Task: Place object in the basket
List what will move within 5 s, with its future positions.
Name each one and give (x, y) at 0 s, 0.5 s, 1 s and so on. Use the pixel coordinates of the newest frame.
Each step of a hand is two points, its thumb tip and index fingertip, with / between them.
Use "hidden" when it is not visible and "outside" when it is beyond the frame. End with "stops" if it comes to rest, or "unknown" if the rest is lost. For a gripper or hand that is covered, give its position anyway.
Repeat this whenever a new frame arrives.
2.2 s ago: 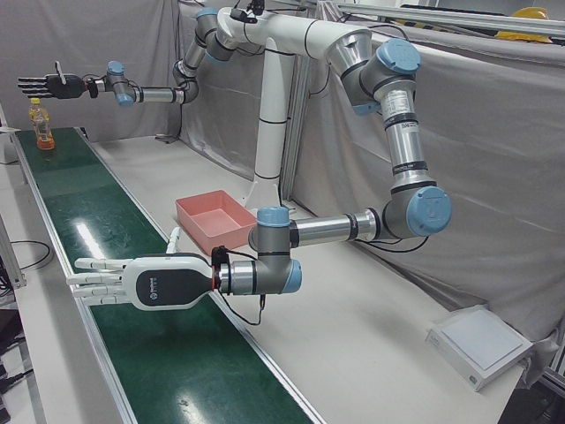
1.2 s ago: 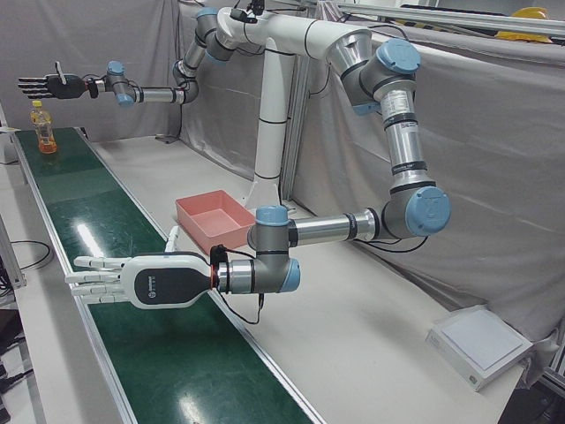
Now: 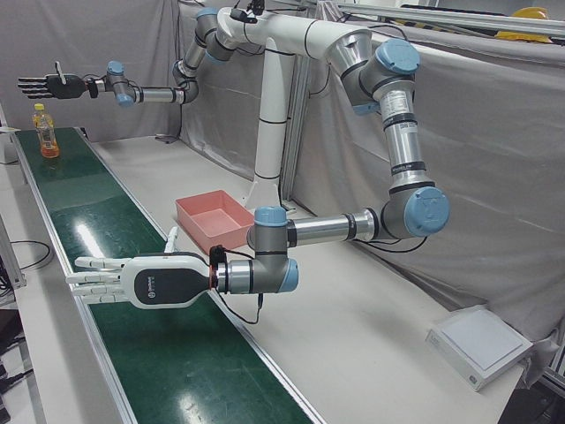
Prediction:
yellow-capped drink bottle: (45, 132) (46, 134) (47, 136) (48, 138) (49, 140) (50, 142) (51, 143) (52, 145) (54, 147) (55, 149) (56, 151)

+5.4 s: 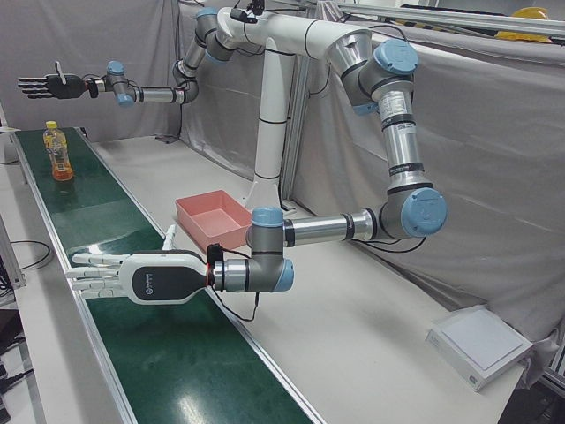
yellow-capped drink bottle: (57, 153) (59, 155) (60, 157) (61, 159) (63, 162) (64, 164) (66, 166) (67, 169) (69, 171) (70, 174) (72, 177)

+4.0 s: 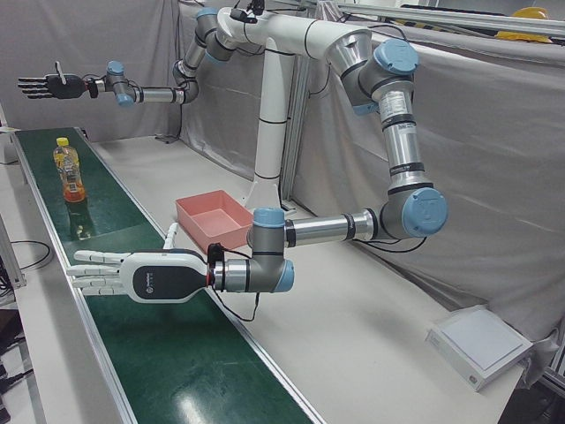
yellow-capped drink bottle: (69, 171) (70, 174) (72, 177) (74, 180) (76, 182) (77, 185) (79, 188) (81, 191) (83, 194) (85, 197) (87, 201)

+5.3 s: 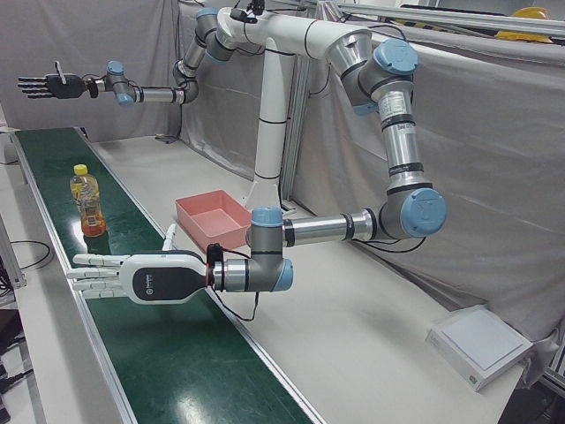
yellow-capped drink bottle: (87, 202) (89, 206) (91, 210) (93, 214) (96, 218) (98, 223) (100, 225) (103, 222) (109, 207) (127, 182) (145, 157)
right robot hand: (174, 224)/(74, 259) (164, 218)/(66, 249) (154, 211)/(57, 239) (144, 205)/(48, 230) (140, 204)/(46, 228) (137, 203)/(44, 226) (133, 202)/(52, 220) (128, 199)/(75, 207) (123, 192)/(92, 195) (141, 170)/(112, 173) (160, 148)/(131, 150)

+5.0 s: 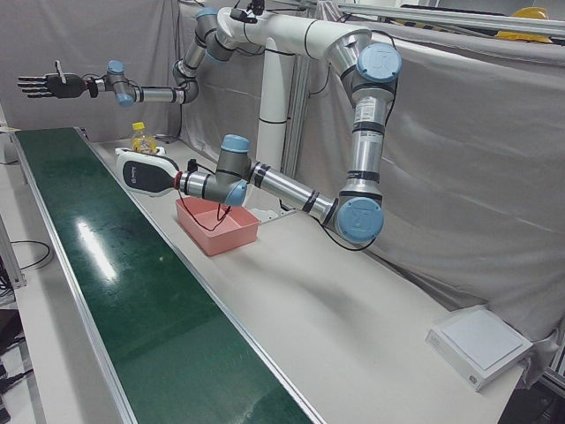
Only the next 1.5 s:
yellow-capped drink bottle: (146, 157) (167, 160) (189, 162) (196, 172)
right robot hand: (160, 148)/(132, 150) (180, 150)/(155, 152) (199, 153)/(178, 154) (207, 159)/(176, 167)

